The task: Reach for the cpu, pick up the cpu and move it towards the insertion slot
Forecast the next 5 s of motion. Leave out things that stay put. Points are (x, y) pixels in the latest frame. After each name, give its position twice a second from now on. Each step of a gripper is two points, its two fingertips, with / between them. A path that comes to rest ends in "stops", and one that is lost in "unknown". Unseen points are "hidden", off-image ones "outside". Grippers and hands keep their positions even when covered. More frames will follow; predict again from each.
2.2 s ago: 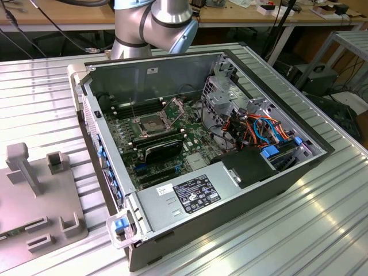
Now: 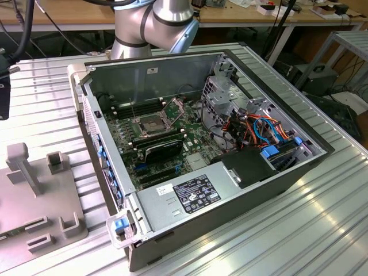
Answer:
silver square CPU: hidden hidden hidden (0, 137) (0, 136) (2, 134) (5, 133) (6, 133) stops
gripper: outside outside (1, 137)/outside (6, 136)/outside (12, 135)/outside (20, 133)/outside (26, 132)/outside (27, 132)/outside stops

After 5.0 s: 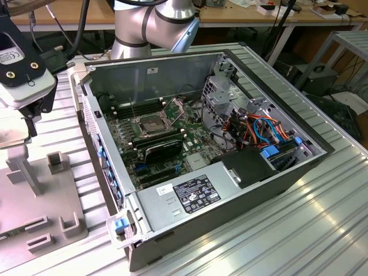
silver square CPU: (9, 132) (10, 132) (12, 132) (14, 131) (16, 131) (18, 131) (21, 130) (23, 130) (29, 129) (39, 127) (50, 125)
gripper: (29, 132)/outside (30, 132)/outside (33, 131)/outside (35, 131)/outside (36, 130)/outside (38, 130)/outside (40, 130)/(3, 137) (42, 129)/(5, 136) (44, 129)/(7, 136) (47, 128)/(10, 135) (62, 125)/(27, 132)

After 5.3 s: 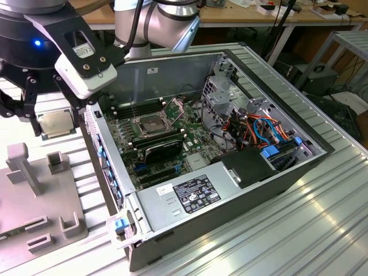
silver square CPU: (56, 124) (58, 123) (60, 123) (63, 122) (66, 122) (70, 121) (73, 120) (77, 120) (81, 119) (83, 118) (87, 118)
gripper: (73, 123)/(39, 129) (74, 123)/(41, 129) (76, 123)/(43, 129) (78, 122)/(45, 128) (81, 122)/(49, 127) (84, 121)/(52, 127) (88, 120)/(56, 126) (91, 119)/(60, 125) (95, 119)/(65, 124) (98, 118)/(67, 124) (100, 118)/(70, 123)

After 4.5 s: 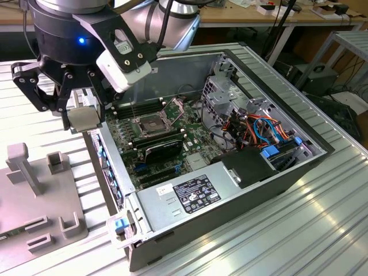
silver square CPU: (83, 118) (87, 118) (91, 117) (95, 116) (99, 115) (104, 114) (109, 113) (113, 112) (121, 111) (130, 109) (141, 107)
gripper: (98, 118)/(67, 124) (100, 118)/(70, 123) (104, 117)/(75, 122) (107, 116)/(78, 122) (112, 115)/(83, 120) (116, 114)/(88, 120) (120, 114)/(92, 119) (126, 113)/(98, 117) (133, 111)/(107, 116) (141, 110)/(115, 114) (150, 108)/(126, 112)

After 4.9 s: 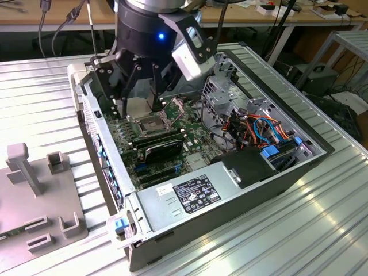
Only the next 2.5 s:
silver square CPU: (137, 108) (154, 105) (168, 103) (182, 102) (185, 102) (188, 101)
gripper: (148, 108)/(124, 112) (162, 106)/(138, 110) (176, 104)/(154, 108) (191, 102)/(171, 106) (194, 102)/(175, 106) (195, 102)/(175, 106)

